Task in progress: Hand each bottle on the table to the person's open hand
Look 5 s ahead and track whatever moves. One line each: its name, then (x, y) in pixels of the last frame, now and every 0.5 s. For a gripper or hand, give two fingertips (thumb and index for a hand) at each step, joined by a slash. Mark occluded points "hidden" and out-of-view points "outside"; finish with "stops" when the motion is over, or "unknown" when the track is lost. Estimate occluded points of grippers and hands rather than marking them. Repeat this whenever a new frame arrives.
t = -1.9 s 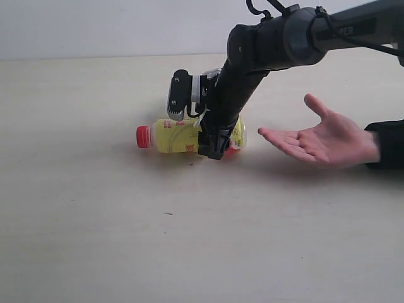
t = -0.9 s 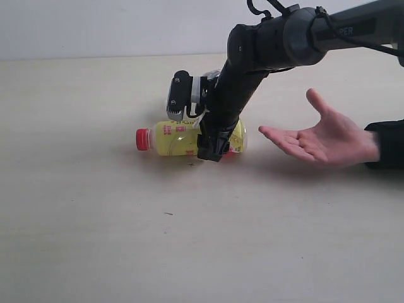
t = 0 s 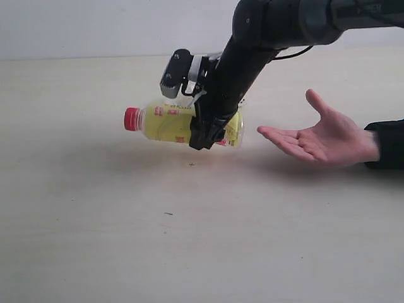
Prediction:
yellow bottle with red cap: (186, 124) (215, 66) (288, 48) (314, 78) (340, 109) (336, 114) (331, 130) (329, 130) (330, 124) (350, 83) hidden
person's hand: (309, 92)/(259, 129) (312, 87)/(263, 119) (326, 97)/(264, 110) (324, 87)/(267, 105) (323, 77)/(270, 99) (323, 75)/(271, 105) (318, 83)/(271, 115) (320, 85)/(273, 111) (321, 80)/(278, 100) (342, 39)/(304, 55) outside
robot's right gripper: (195, 148)/(203, 121) (209, 91)/(234, 70) (272, 71)/(308, 57) (319, 104)/(358, 95) (317, 123)/(356, 115) (314, 129)/(352, 121) (310, 145)/(347, 138) (304, 145)/(351, 136) (306, 93)/(354, 81) (357, 4)/(358, 4) (386, 3)/(386, 3)

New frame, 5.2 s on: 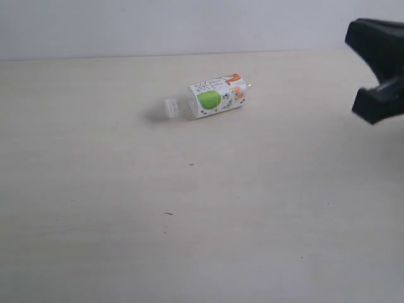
person's hand: outside outside outside outside outside outside (361, 15)/(323, 21) (321, 52)/(277, 75) (303, 74)/(259, 103) (301, 82)/(259, 110) (302, 83)/(258, 112)
robot's right gripper: (349, 32)/(349, 32) (350, 116)/(351, 116) (352, 115)/(352, 115) (353, 110)/(353, 110) (348, 111)/(348, 110) (330, 120)/(330, 120) (329, 119)/(329, 119) (334, 100)/(334, 100) outside (310, 49)/(310, 49) (232, 76)/(232, 75)

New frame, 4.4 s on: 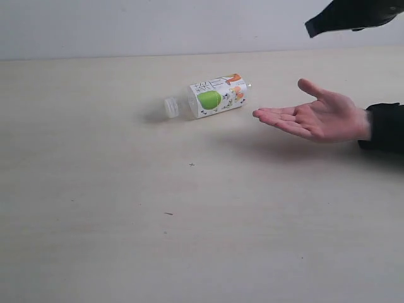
clear bottle with white fruit label: (210, 98) (210, 98) (210, 98) (210, 98) (210, 98) (210, 98) (210, 100) (211, 104) (236, 60) (292, 44) (328, 93)
person's hand: (301, 82)/(259, 109) (302, 83)/(258, 111) (302, 84)/(258, 113) (302, 85)/(257, 114) (301, 85)/(257, 112) (301, 85)/(256, 110) (300, 87)/(256, 109) (299, 88)/(255, 110) (299, 86)/(255, 110) (301, 81)/(260, 105) (308, 78)/(265, 95)
robot's right gripper: (335, 23)/(335, 23) (232, 75)/(232, 75) (225, 89)/(220, 59) (216, 103)/(211, 66) (215, 108)/(209, 65) (220, 118)/(212, 77) (217, 124)/(211, 84) (216, 122)/(215, 94) (210, 79)/(223, 51) (273, 54)/(305, 36) (301, 103)/(337, 89)

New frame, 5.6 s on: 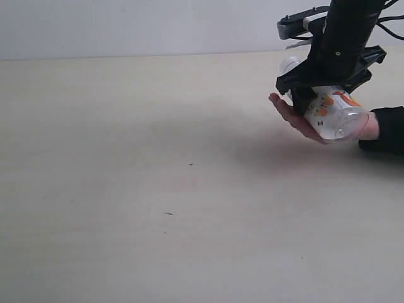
clear bottle with white fruit label: (326, 102) (325, 109) (321, 110) (353, 50) hidden hidden hidden hidden hidden hidden hidden
person's hand: (314, 76)/(273, 95) (318, 80)/(278, 100) (316, 82)/(274, 103) (351, 23)/(319, 32) outside outside outside outside outside outside outside
robot's right gripper: (299, 113)/(336, 101) (299, 118)/(335, 106) (294, 119)/(338, 104) (294, 63)/(347, 44) outside (350, 99)/(350, 99) (341, 113)/(341, 113) (375, 106)/(376, 106) outside outside outside

